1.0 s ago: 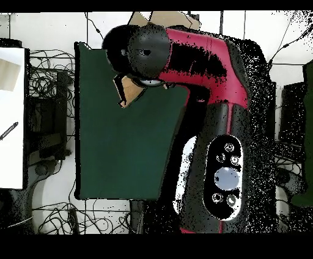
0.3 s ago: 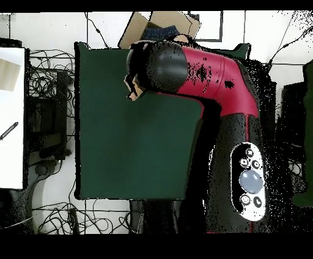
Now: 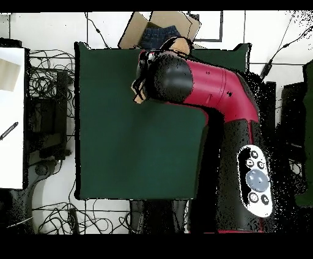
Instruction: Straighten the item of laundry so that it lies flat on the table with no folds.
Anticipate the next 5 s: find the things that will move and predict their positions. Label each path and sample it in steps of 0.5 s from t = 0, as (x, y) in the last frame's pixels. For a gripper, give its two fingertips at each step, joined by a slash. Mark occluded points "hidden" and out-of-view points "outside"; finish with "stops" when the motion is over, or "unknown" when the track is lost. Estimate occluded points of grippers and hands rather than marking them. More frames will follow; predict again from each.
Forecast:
tan cloth: (160, 71) (160, 81) (160, 85) (162, 89) (167, 97) (170, 106) (160, 106) (131, 114) (101, 124) (115, 108) (127, 106)
gripper: (165, 56)/(165, 56) (165, 76)/(166, 76) (168, 84)/(168, 84) (168, 94)/(168, 94) (174, 100)/(174, 100) (174, 105)/(174, 105) (167, 107)/(167, 107) (125, 116)/(126, 116) (94, 127)/(94, 127) (117, 109)/(118, 109) (144, 105)/(144, 106)

